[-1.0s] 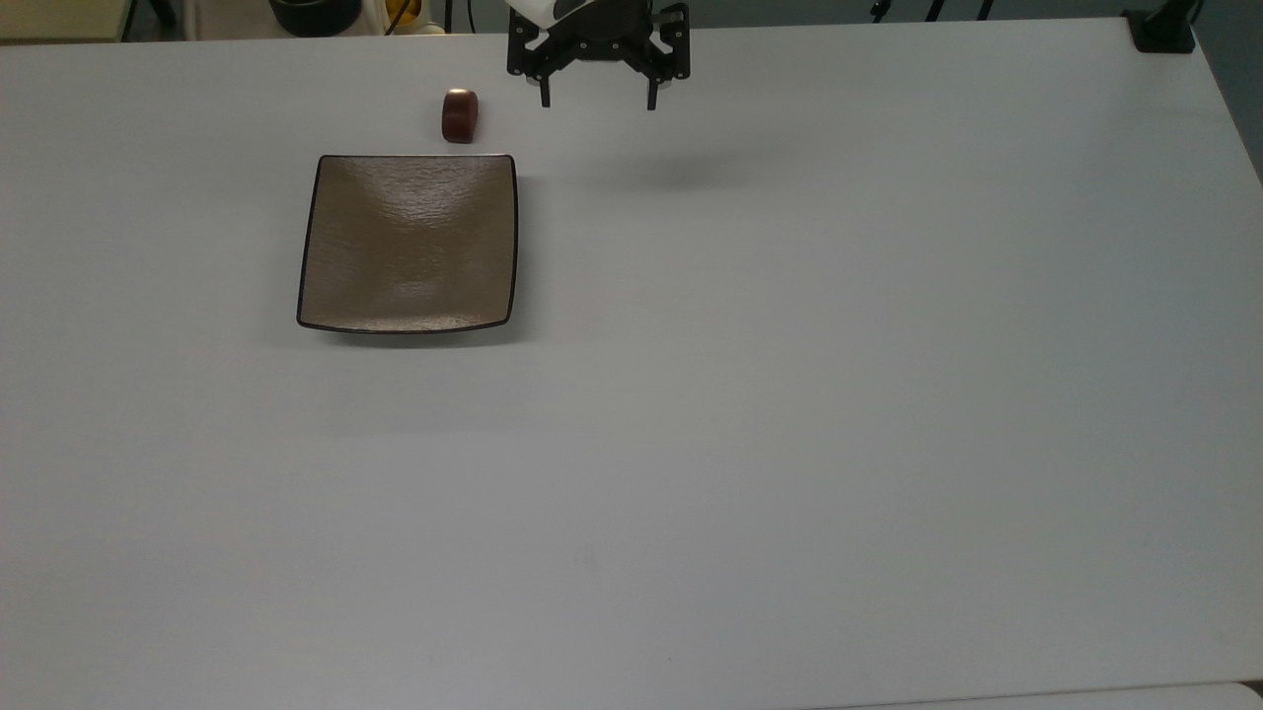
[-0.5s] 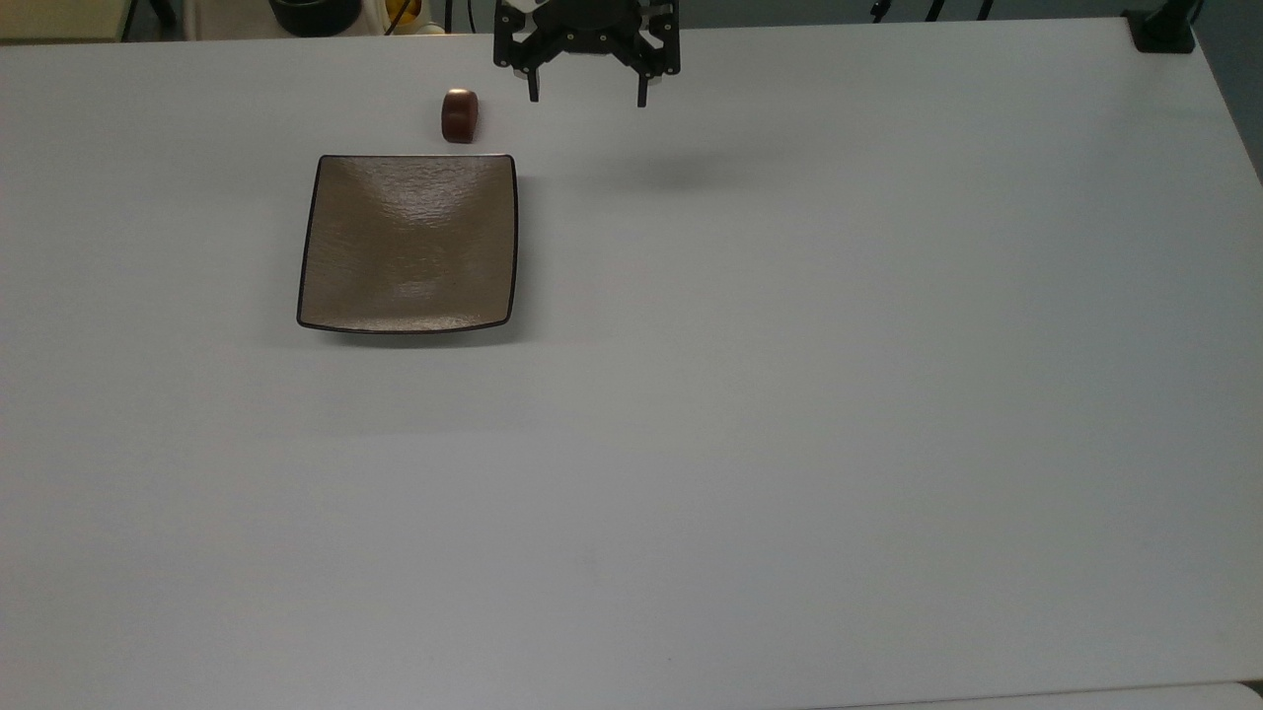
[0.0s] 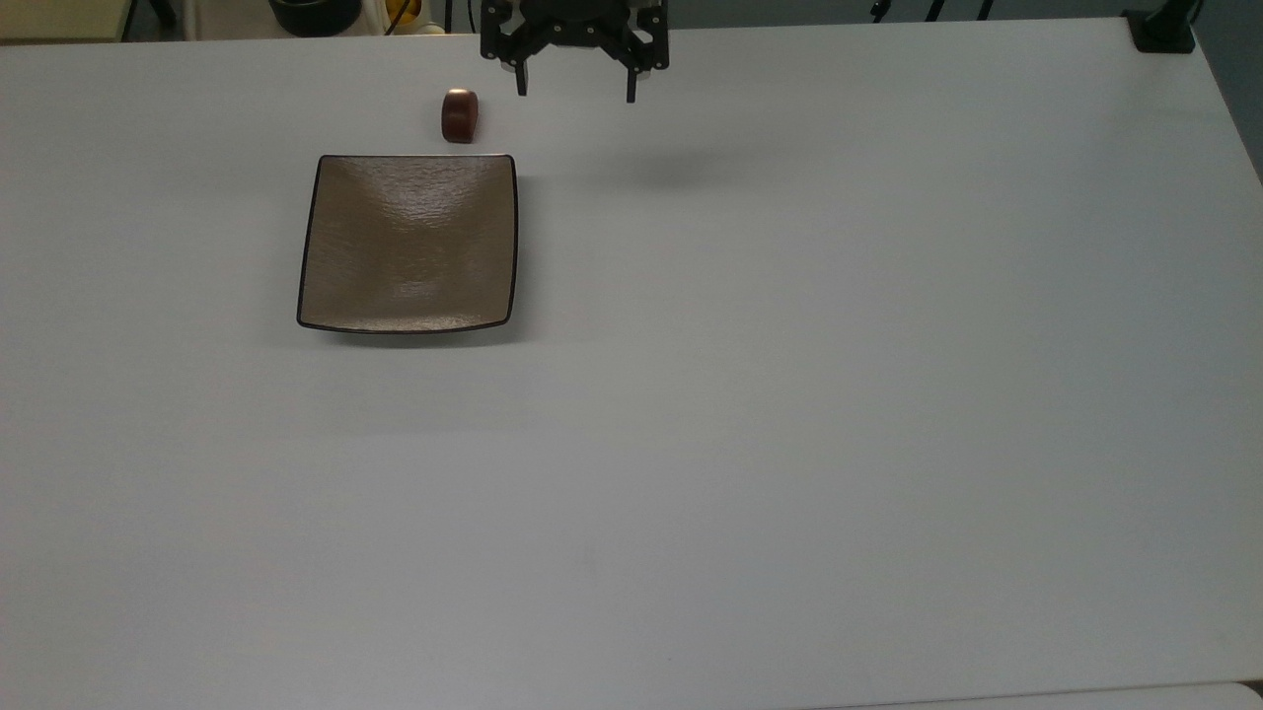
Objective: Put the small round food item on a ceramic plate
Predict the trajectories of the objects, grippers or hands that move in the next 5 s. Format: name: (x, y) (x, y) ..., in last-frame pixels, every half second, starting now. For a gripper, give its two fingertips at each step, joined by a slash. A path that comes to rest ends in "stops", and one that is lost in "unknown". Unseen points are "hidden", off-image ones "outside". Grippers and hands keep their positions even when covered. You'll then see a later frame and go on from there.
small reddish-brown food item: (460, 116) (460, 116) (460, 116) (460, 116) (460, 116) (460, 115) (453, 90) (436, 110) (426, 174) (423, 242) (422, 258)
gripper: (527, 86)/(625, 95) (489, 75)/(583, 86) (456, 60)/(543, 68) (424, 70)/(505, 76) (422, 102)/(498, 106) (447, 113)/(470, 113) (443, 83)/(459, 82) (422, 89)/(437, 88) (412, 185)/(433, 188) (391, 225)/(459, 244) (370, 214)/(454, 241)

